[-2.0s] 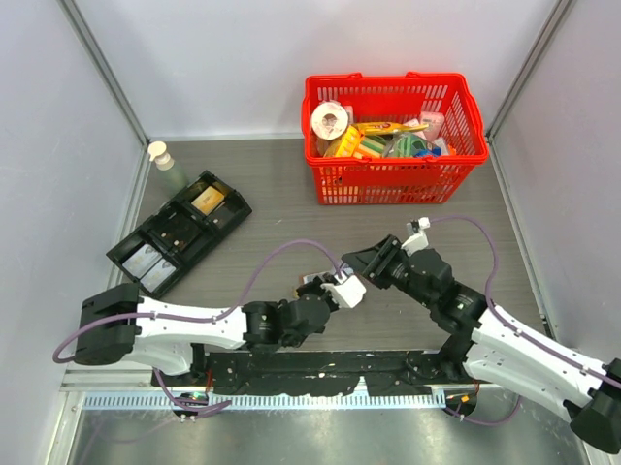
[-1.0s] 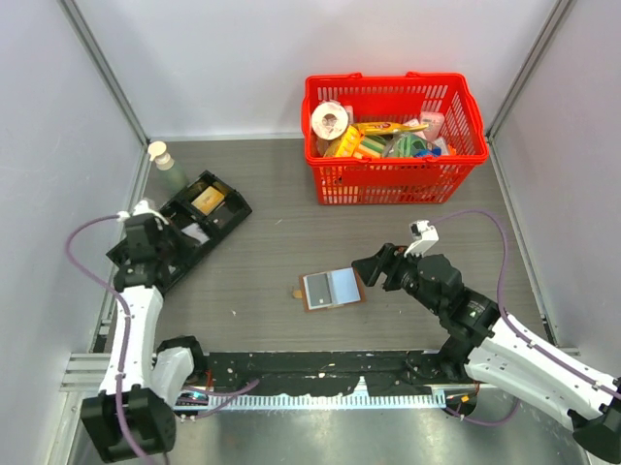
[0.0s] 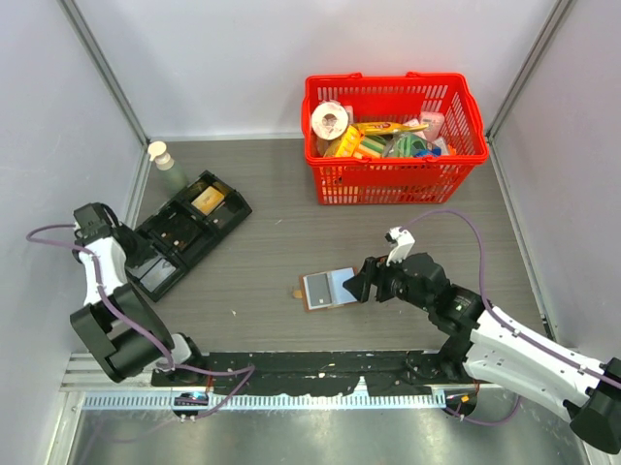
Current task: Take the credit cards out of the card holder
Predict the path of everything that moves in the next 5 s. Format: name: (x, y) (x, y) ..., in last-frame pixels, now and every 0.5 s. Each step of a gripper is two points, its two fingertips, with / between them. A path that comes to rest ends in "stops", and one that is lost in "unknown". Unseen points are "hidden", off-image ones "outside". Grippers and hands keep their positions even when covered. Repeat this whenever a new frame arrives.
robot's left gripper: (155, 254)/(155, 254) (139, 260)/(154, 241) (128, 247)/(142, 231) (153, 266)/(161, 254) (146, 258)/(157, 244) (236, 236)/(256, 229) (286, 283)/(306, 282) (294, 296)/(296, 296) (298, 297)/(298, 297) (298, 302)/(298, 302) (296, 306)/(297, 306)
robot's right gripper: (344, 284)/(365, 277) (341, 280)/(362, 276) (345, 279)/(367, 274) (344, 278)/(366, 274) (346, 278)/(368, 274) (340, 283)/(357, 278) (324, 296)/(340, 290) (309, 299)/(328, 290) (313, 302)/(333, 292) (320, 296)/(336, 287) (315, 295)/(333, 286)

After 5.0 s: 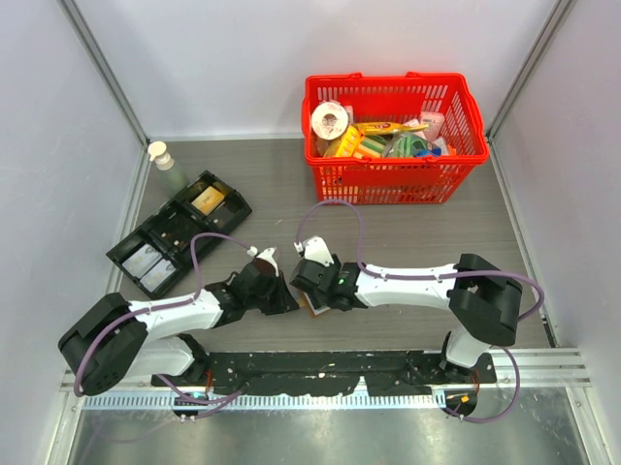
black credit card: (316, 296) hidden hidden hidden hidden (331, 284) stops
robot's left gripper: (296, 306)/(297, 306) (297, 306)/(297, 306) (297, 307)/(298, 307) (298, 309)/(299, 309) (299, 309)/(299, 309) (290, 310)/(291, 310) (272, 285)/(292, 285) (294, 273)/(317, 271) (314, 285)/(326, 282) (321, 284)/(332, 280) (326, 285)/(328, 284)
robot's right gripper: (318, 295)/(336, 285) (311, 301)/(330, 291) (310, 303)/(328, 292) (319, 296)/(330, 289) (322, 288)/(333, 281) (345, 272)/(356, 267) (344, 277)/(349, 275) (338, 279)/(338, 279) (338, 284)/(338, 284) (341, 288)/(341, 288) (341, 289)/(341, 289)

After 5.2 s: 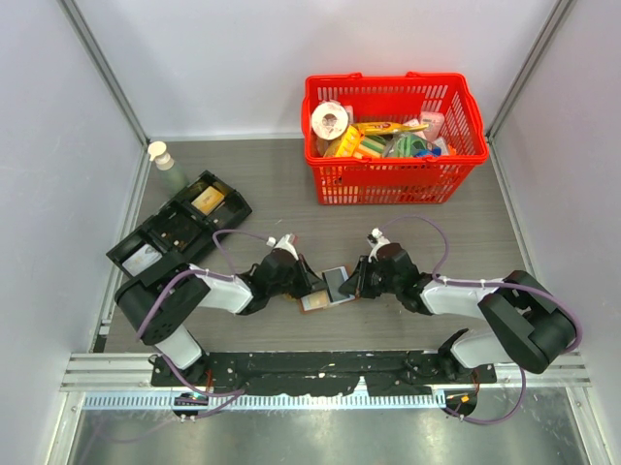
black credit card: (336, 285) (334, 287) (334, 287) (333, 287) (332, 288) (332, 288) (332, 288) (330, 290) (328, 291) (326, 291) (319, 293)
robot's left gripper: (327, 286)/(327, 286) (320, 292)/(320, 292) (318, 292)/(321, 290) (316, 291)/(326, 287) (319, 291)/(323, 289) (321, 291)/(325, 289) (324, 290)/(326, 289) (320, 292)/(321, 292) (317, 295)/(322, 293) (319, 292)/(319, 292) (309, 295)/(309, 295)

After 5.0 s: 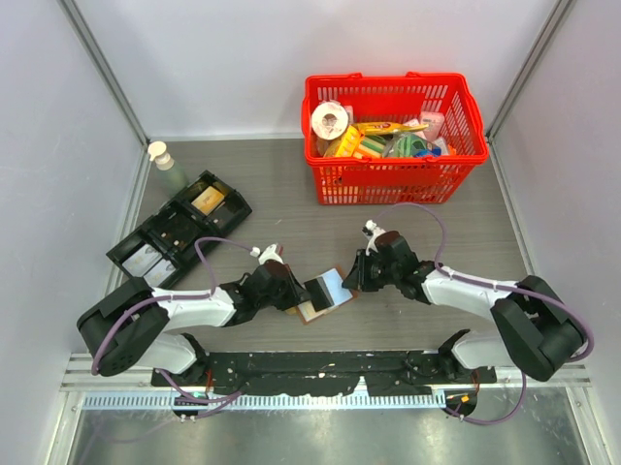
black credit card: (318, 294) (318, 294) (318, 294) (312, 290) (311, 283) (319, 275) (327, 266) (330, 263) (333, 261) stops
robot's left gripper: (309, 295)/(309, 295) (309, 295)/(309, 295) (308, 294)/(317, 290) (314, 290)/(314, 290) (302, 274)/(302, 274) (309, 269)/(309, 269) (315, 267)/(315, 267) (320, 268)/(320, 269) (309, 255)/(333, 285) (291, 252)/(312, 258) (312, 253)/(322, 254)
robot's right gripper: (343, 285)/(344, 285) (328, 291)/(329, 291) (328, 292)/(329, 292) (330, 294)/(332, 294) (328, 267)/(344, 269) (333, 248)/(346, 257) (325, 247)/(337, 257) (325, 256)/(325, 256) (336, 253)/(336, 253) (344, 251)/(344, 251) (344, 247)/(344, 247)

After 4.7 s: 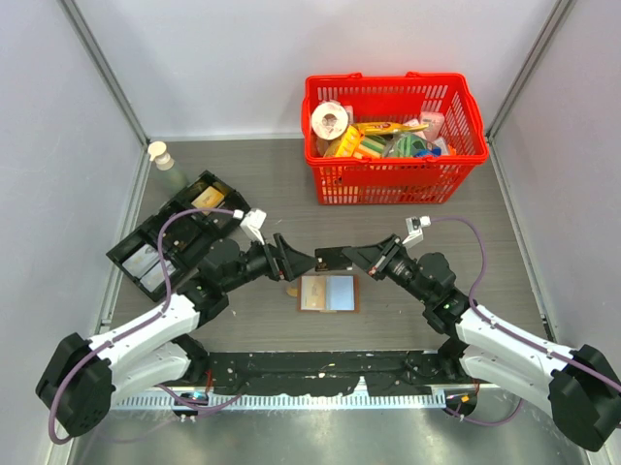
black credit card: (333, 259) (332, 255) (311, 246) (253, 236) (186, 232) hidden (177, 230) hidden hidden hidden (177, 230)
robot's left gripper: (301, 257)/(317, 259) (316, 253)/(322, 253) (315, 253)/(315, 254) (242, 232)/(242, 232) (186, 231)/(186, 231) (184, 228)/(184, 228) (168, 229)/(185, 208) (222, 223)/(245, 211) (276, 277)/(299, 273) (297, 292)/(299, 291) (301, 301)/(301, 301)
robot's right gripper: (344, 250)/(344, 250) (343, 246)/(343, 246) (343, 246)/(346, 248) (354, 250)/(369, 251) (358, 264)/(378, 262) (361, 267)/(381, 264) (359, 270)/(379, 266) (352, 274)/(369, 270) (333, 289)/(349, 285) (318, 297)/(334, 292) (313, 303)/(333, 294)

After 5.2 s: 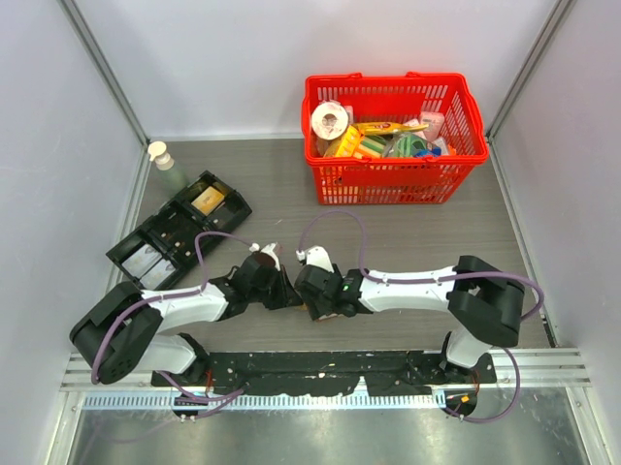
robot's left gripper: (301, 301)/(301, 301) (300, 303)/(301, 303) (300, 303)/(301, 303) (300, 303)/(301, 303) (301, 303)/(301, 303) (302, 304)/(302, 304) (302, 304)/(302, 304) (303, 304)/(303, 304) (303, 305)/(304, 304) (272, 289)/(286, 287) (307, 272)/(323, 270)
robot's right gripper: (314, 307)/(334, 297) (320, 304)/(337, 296) (323, 296)/(341, 287) (332, 296)/(353, 286) (332, 293)/(356, 280) (330, 294)/(354, 282) (333, 296)/(355, 287) (335, 298)/(355, 289) (317, 303)/(339, 291) (317, 297)/(336, 287) (346, 280)/(348, 280)

